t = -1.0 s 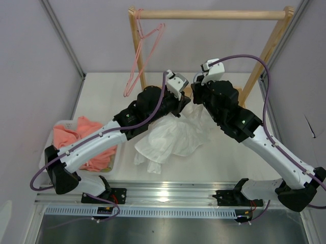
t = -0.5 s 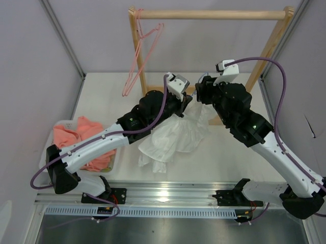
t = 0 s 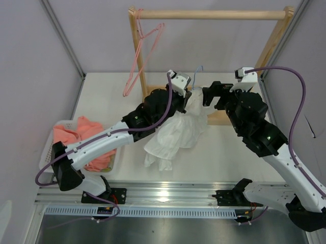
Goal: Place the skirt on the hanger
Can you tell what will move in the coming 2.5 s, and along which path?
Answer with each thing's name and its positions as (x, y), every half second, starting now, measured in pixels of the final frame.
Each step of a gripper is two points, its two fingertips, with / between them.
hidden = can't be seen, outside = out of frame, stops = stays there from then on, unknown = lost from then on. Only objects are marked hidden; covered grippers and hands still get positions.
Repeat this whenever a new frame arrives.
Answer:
white ruffled skirt: (180, 128) (193, 90) (198, 80) (195, 78) (197, 75) (194, 73)
blue wire hanger: (192, 98) (197, 52) (199, 41) stops
robot's left gripper: (191, 92)/(191, 92) (193, 51)/(193, 51) (201, 38)/(201, 38) (197, 42)/(202, 43) (175, 47)/(193, 53) (152, 120)/(165, 128)
robot's right gripper: (204, 88)/(226, 88) (229, 93)/(250, 99) (234, 99)/(255, 105) (231, 100)/(253, 106) (225, 103)/(246, 107) (219, 111)/(239, 114)

